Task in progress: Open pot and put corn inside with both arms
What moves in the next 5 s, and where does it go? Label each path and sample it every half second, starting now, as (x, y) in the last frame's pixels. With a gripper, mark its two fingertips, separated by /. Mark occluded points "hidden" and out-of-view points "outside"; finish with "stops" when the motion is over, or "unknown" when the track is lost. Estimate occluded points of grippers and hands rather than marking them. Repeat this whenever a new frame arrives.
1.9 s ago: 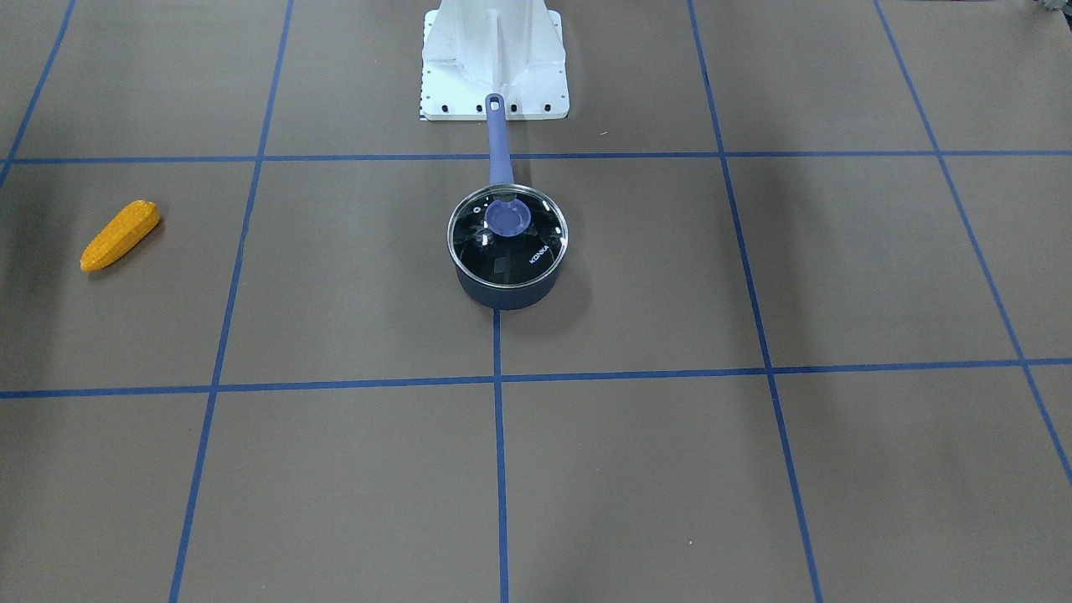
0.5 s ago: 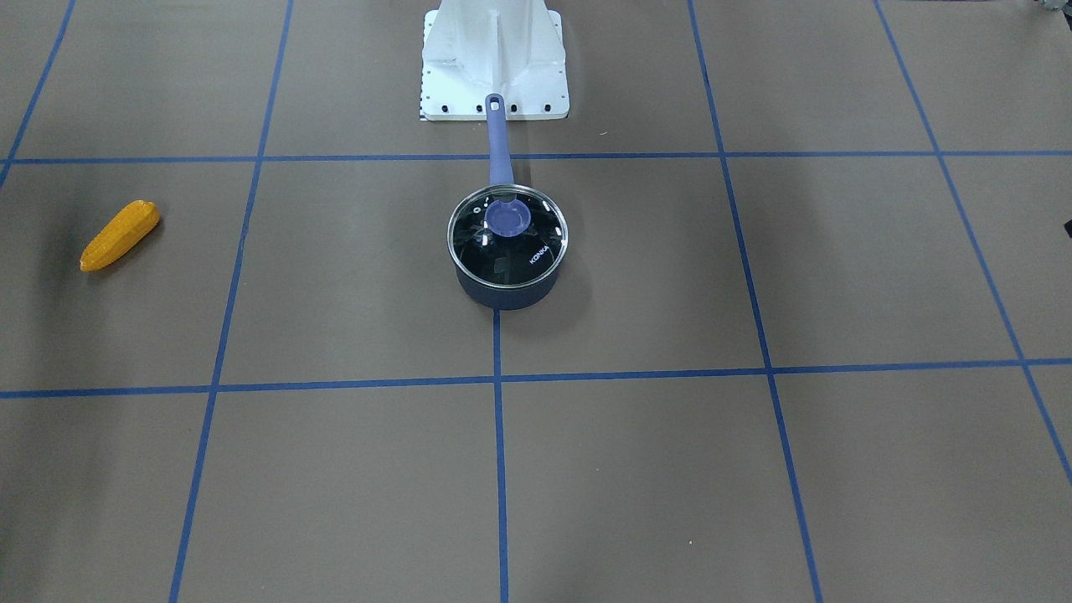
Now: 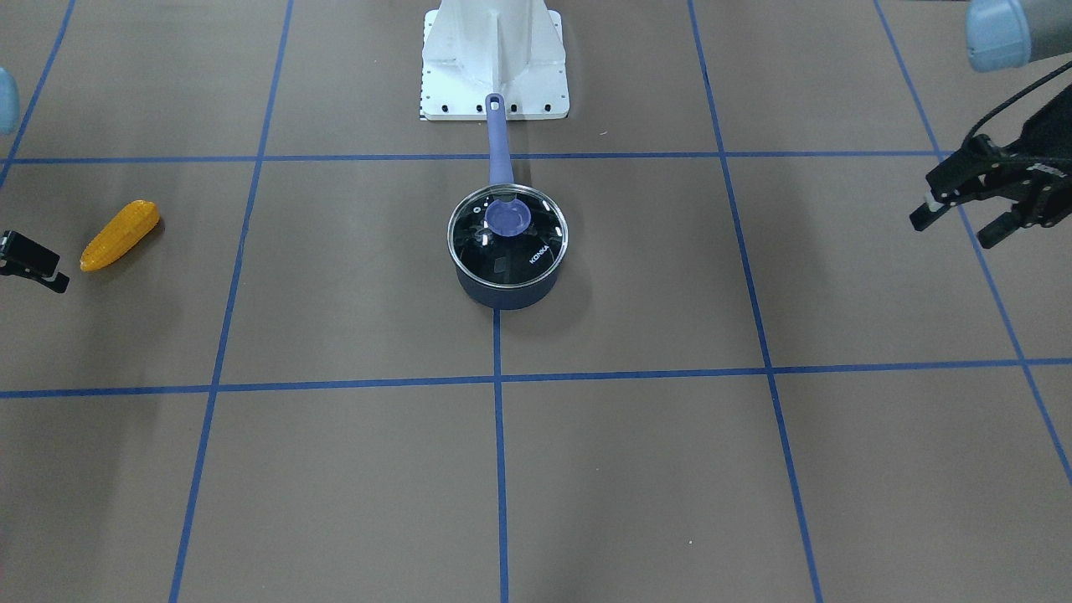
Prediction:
robot's left gripper: (984, 243)/(922, 226) (866, 227)/(796, 218) (715, 218)/(643, 212) (621, 223)/(548, 218) (584, 221)/(512, 217) (567, 215)/(496, 211) (556, 218)/(490, 216) (554, 224)/(490, 223) (551, 230)/(486, 229) (545, 230)/(482, 229) (539, 226)/(480, 224)
robot's right gripper: (63, 289)/outside (56, 252)/outside (39, 249)/outside (56, 256)/(4, 236) (108, 259)/(60, 240) (119, 250)/(73, 233) (129, 247)/(83, 230) (134, 246)/(88, 230) (130, 247)/(97, 235) (126, 248)/(106, 240) (129, 245)/(111, 239)

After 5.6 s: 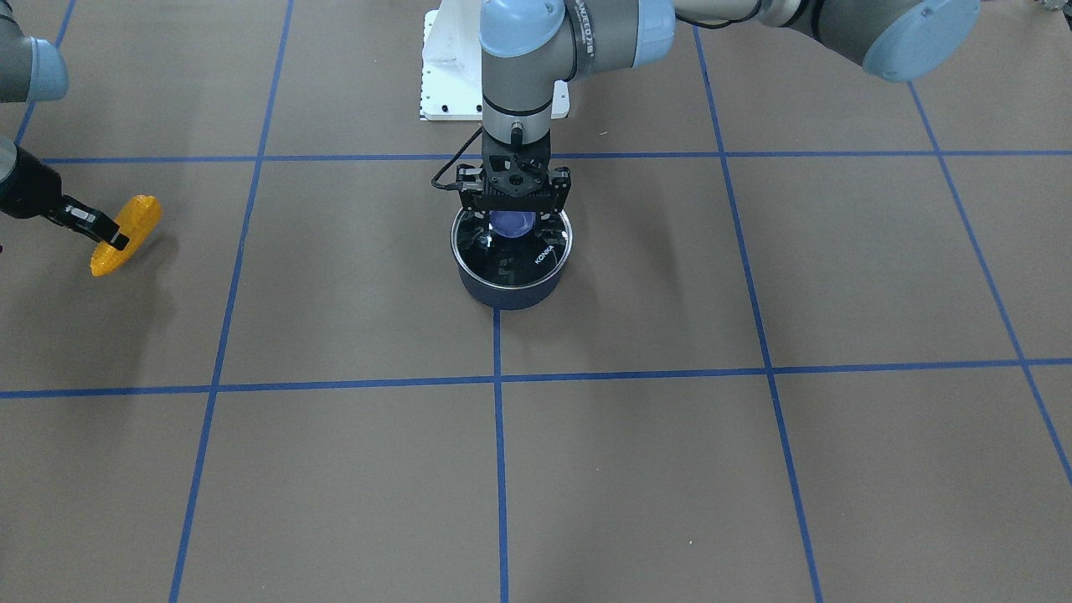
yellow corn cob: (126, 235) (148, 247) (177, 258) (261, 261) (344, 241) (423, 222) (467, 216) (480, 213) (487, 216) (497, 227) (509, 244)
glass lid with blue knob: (511, 238) (552, 233) (600, 231) (720, 268) (799, 280) (873, 291) (889, 281) (892, 280) (887, 284) stops
robot's left gripper: (536, 229)/(487, 228) (534, 214)/(488, 210) (630, 222)/(581, 214) (749, 262)/(701, 250) (855, 278)/(810, 266) (906, 290)/(863, 277) (919, 279)/(878, 267) (921, 278)/(881, 267) (930, 278)/(875, 262) (927, 270)/(871, 252) (928, 258)/(872, 238)
robot's right gripper: (124, 245)/(106, 239) (137, 257)/(118, 251) (172, 270)/(154, 261) (260, 275)/(240, 265) (358, 251)/(336, 241) (436, 230)/(413, 221) (472, 223)/(449, 214) (484, 221)/(461, 212) (492, 221)/(469, 213) (499, 236)/(477, 228) (518, 240)/(471, 225)

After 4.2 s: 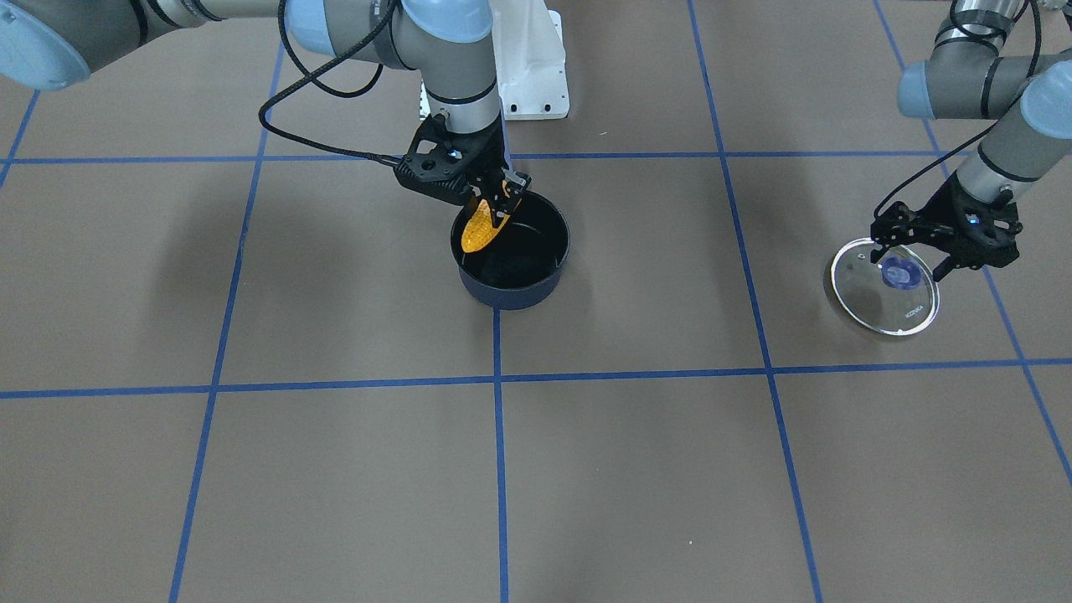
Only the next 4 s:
yellow corn cob: (491, 218) (502, 235) (514, 252) (510, 253) (502, 252) (497, 251) stops
robot's left gripper: (930, 277)/(873, 260) (925, 262)/(869, 243) (931, 256)/(875, 236) (956, 253)/(901, 233) (1032, 251)/(973, 229) outside/(1039, 231) outside outside outside
robot's right gripper: (496, 226)/(474, 219) (502, 239)/(478, 231) (512, 257)/(454, 242) (356, 351)/(284, 347) (143, 393)/(60, 396) outside outside outside outside

